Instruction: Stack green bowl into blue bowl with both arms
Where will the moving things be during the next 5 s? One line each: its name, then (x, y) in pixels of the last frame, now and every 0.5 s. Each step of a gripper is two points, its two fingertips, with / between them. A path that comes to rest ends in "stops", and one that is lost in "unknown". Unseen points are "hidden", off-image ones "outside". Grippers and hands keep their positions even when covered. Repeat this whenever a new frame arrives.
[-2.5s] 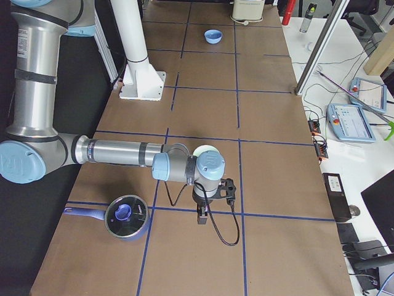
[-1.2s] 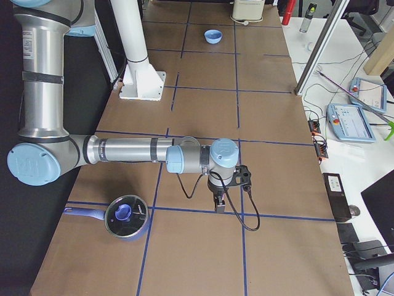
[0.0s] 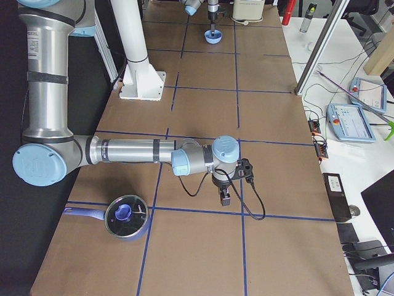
blue bowl: (213, 36) (212, 38) (214, 50) (215, 63) (217, 77) (214, 81) (210, 84) stops
right gripper: (226, 205)/(225, 203) (225, 205)/(225, 203) (225, 205)/(225, 203) (225, 205)/(225, 203) (225, 205)/(225, 203) (225, 205)/(224, 203) (224, 205)/(224, 203) (225, 195)/(225, 192) (226, 184)/(226, 181) (225, 180)/(225, 177) (220, 185)/(220, 183)
left gripper: (212, 36)/(212, 32) (211, 36)/(211, 33) (212, 48)/(212, 45) (213, 61)/(214, 58) (215, 74)/(215, 71) (213, 78)/(214, 75) (211, 81)/(213, 78) outside outside outside outside

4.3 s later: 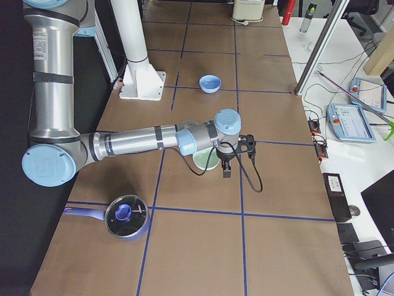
green bowl: (206, 157) hidden hidden hidden (206, 157) (214, 130) (222, 99) (218, 91) (214, 85) (210, 80) (210, 81)
right gripper: (227, 178)/(227, 175) (222, 183)/(222, 180) (217, 185)/(217, 181) (210, 181)/(211, 174) (203, 176)/(205, 167) (211, 144)/(212, 138) (220, 108)/(221, 105) (215, 99)/(216, 96) (210, 92)/(211, 89) (205, 87)/(206, 84) (205, 88)/(207, 84)

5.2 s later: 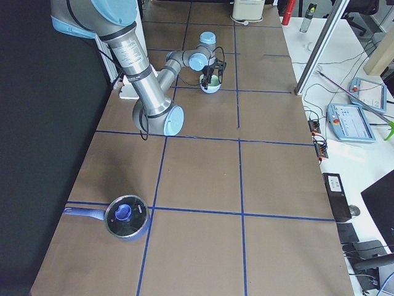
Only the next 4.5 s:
right gripper: (205, 89)/(207, 84) (227, 121)/(232, 117) (247, 153)/(253, 150) (227, 188)/(230, 185) (211, 218)/(211, 215) stops

